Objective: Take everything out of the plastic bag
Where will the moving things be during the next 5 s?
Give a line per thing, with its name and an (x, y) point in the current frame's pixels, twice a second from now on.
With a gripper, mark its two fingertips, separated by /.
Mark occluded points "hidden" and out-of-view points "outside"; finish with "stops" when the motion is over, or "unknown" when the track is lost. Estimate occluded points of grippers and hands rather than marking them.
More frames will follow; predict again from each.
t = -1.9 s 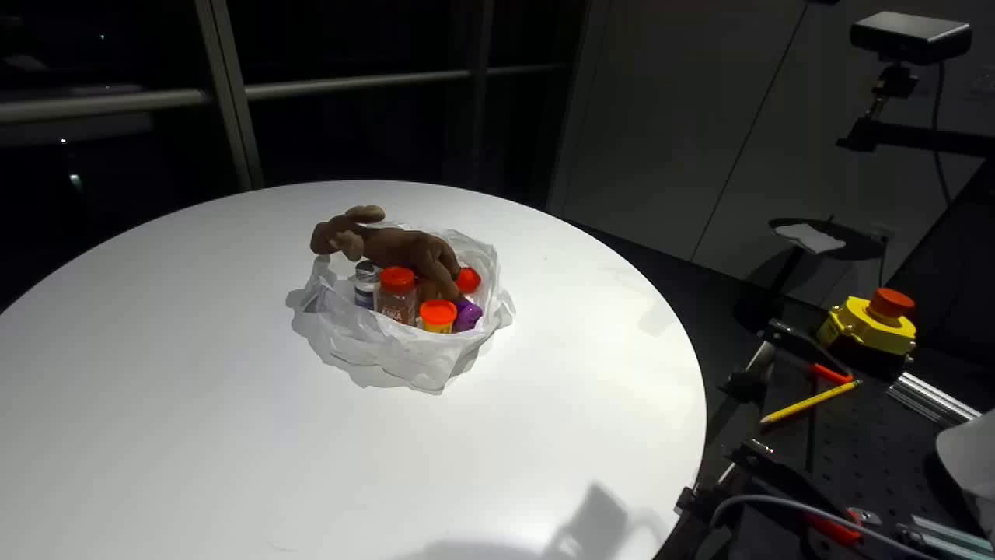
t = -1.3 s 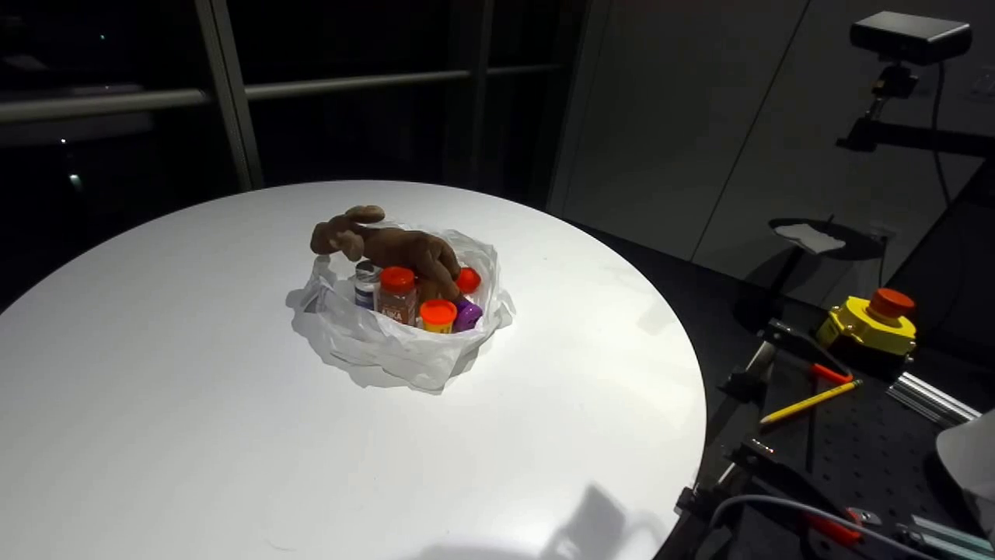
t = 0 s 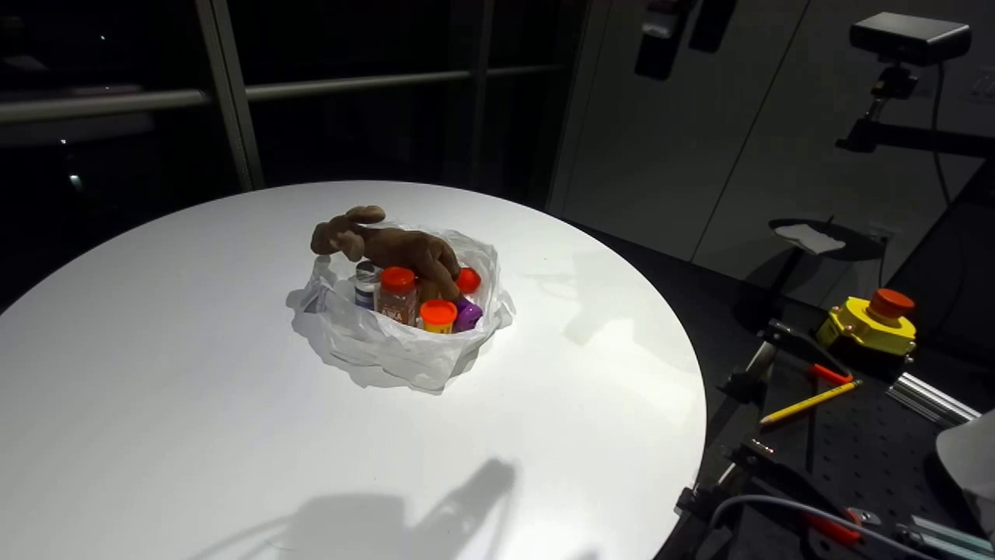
brown plush moose: (392, 252) (392, 252) (392, 252) (392, 252) (392, 252) (392, 252) (392, 252) (392, 252) (394, 253) (414, 261) (428, 272)
gripper: (699, 47)/(651, 74) (641, 84)/(594, 118) (644, 81)/(596, 115) (621, 84)/(581, 122) (498, 140)/(466, 174) (437, 218)/(402, 258) (440, 216)/(401, 252) (432, 220)/(402, 243) (408, 243)/(401, 249) (419, 235)/(416, 237) (460, 255)/(456, 257)

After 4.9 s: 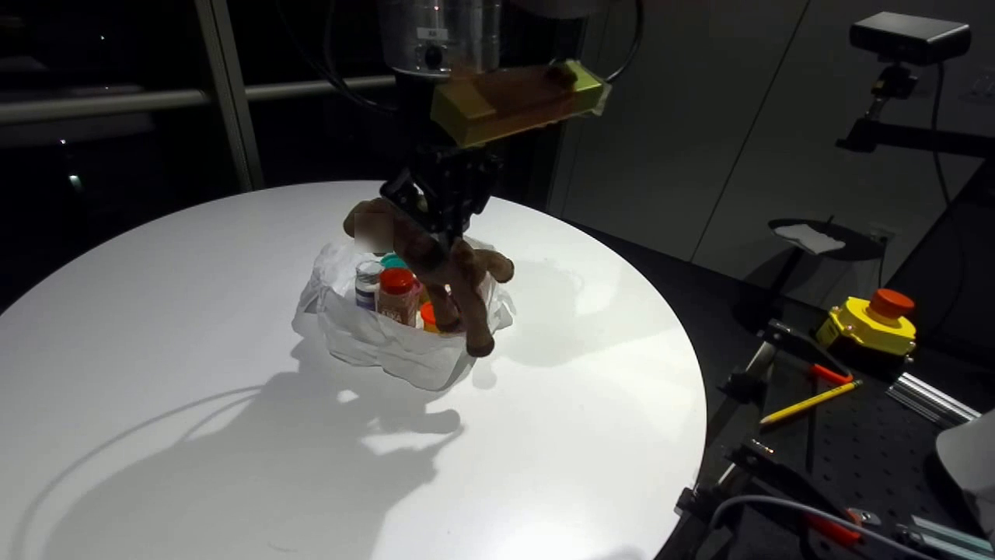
brown plush moose: (431, 268) (412, 298) (389, 332) (360, 373) (331, 414) (323, 425) stops
gripper: (452, 250)/(448, 252) (475, 286)/(471, 289) (393, 348)/(389, 351) (346, 388)/(311, 413) (380, 325)/(294, 366) (446, 308)/(368, 326) (466, 279)/(395, 281) (440, 270)/(371, 268) (421, 286)/(371, 286) (415, 292)/(381, 293) (432, 279)/(391, 284)

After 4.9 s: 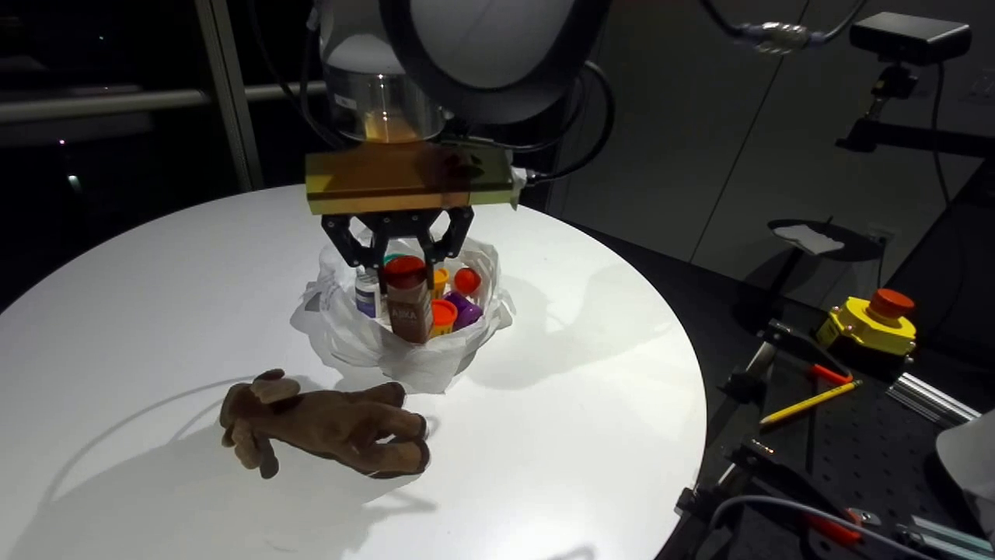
spice jar with red lid: (409, 300) (446, 344) (466, 424) (465, 480) (463, 490) stops
white pill bottle: (370, 289) (370, 289) (370, 289) (370, 289) (370, 289) (370, 289) (370, 289) (370, 289) (370, 289) (372, 285) (381, 266)
gripper: (427, 282)/(387, 286) (482, 298)/(433, 306) (493, 399)/(445, 412) (493, 460)/(447, 483) (505, 393)/(417, 425) (502, 258)/(432, 282) (449, 240)/(389, 265) (404, 248)/(349, 274) (401, 259)/(351, 284) (374, 266)/(349, 279) (369, 254)/(341, 267)

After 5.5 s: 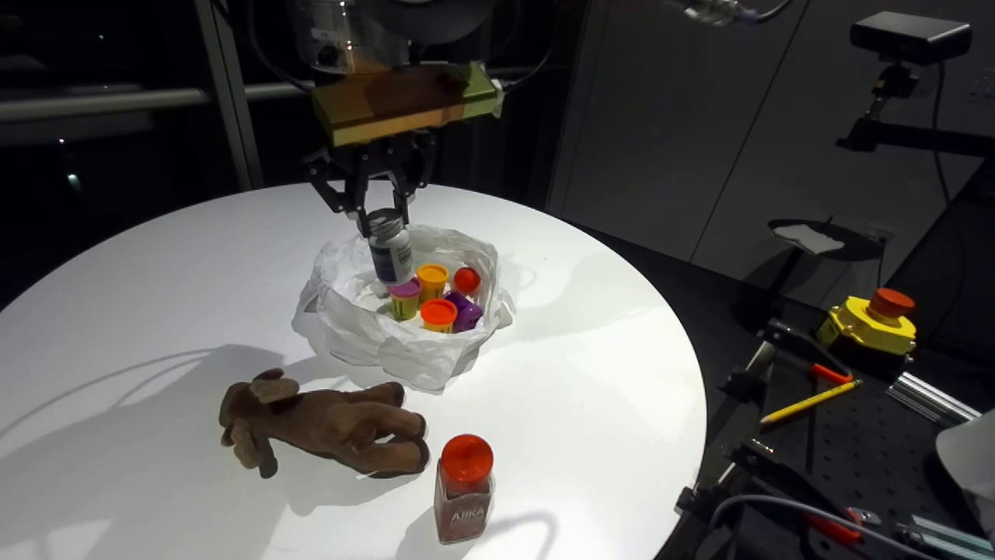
white pill bottle: (390, 247) (453, 334) (483, 376) (479, 395) stops
gripper: (400, 219)/(367, 230) (468, 289)/(434, 306) (497, 346)/(466, 362) (490, 363)/(459, 376) (499, 340)/(440, 362) (490, 262)/(426, 282) (481, 270)/(422, 284) (469, 306)/(410, 323) (463, 315)/(408, 333) (452, 313)/(419, 324) (447, 302)/(414, 311)

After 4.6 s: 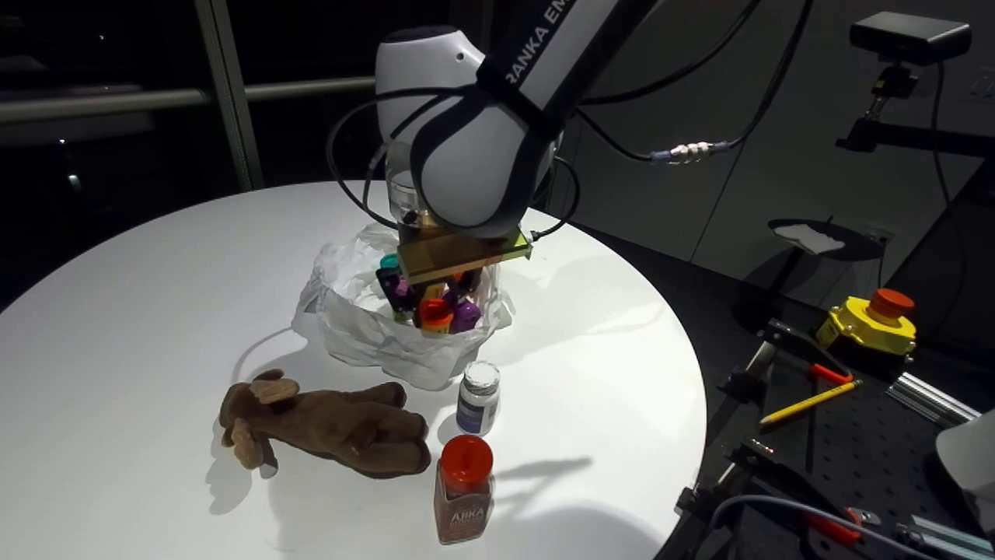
yellow tub with red-orange lid: (437, 320) (444, 307) (501, 303) (507, 324) (513, 345) (518, 364) stops
gripper: (451, 314)/(419, 323) (452, 294)/(417, 303) (527, 296)/(491, 307) (544, 343)/(510, 356) (535, 361)/(502, 375) (531, 350)/(497, 359) (541, 352)/(499, 359) (535, 308)/(471, 308) (490, 251)/(421, 249) (456, 271)/(390, 268) (438, 290)/(377, 287)

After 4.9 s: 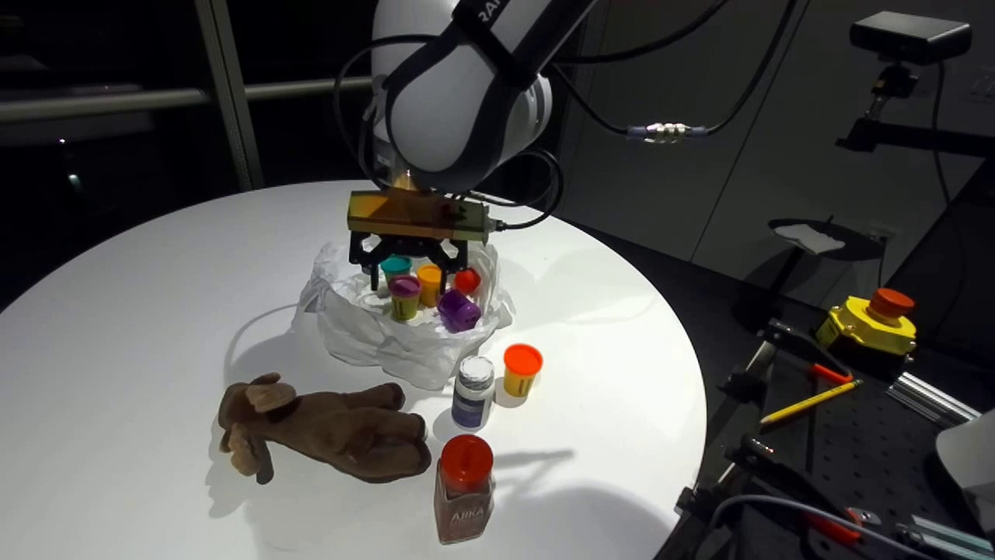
yellow tub with pink lid: (404, 297) (404, 297) (405, 291) (405, 285) (432, 286) (520, 301) (594, 301) (595, 297) (577, 312) (559, 315) (554, 316)
gripper: (440, 290)/(379, 287) (434, 289)/(376, 285) (420, 291)/(385, 289) (416, 286)/(382, 283) (442, 275)/(403, 271) (541, 307)/(502, 297) (619, 297)/(582, 282) (614, 300)/(578, 287) (594, 314)/(561, 305) (575, 308)/(535, 298) (567, 280)/(512, 263)

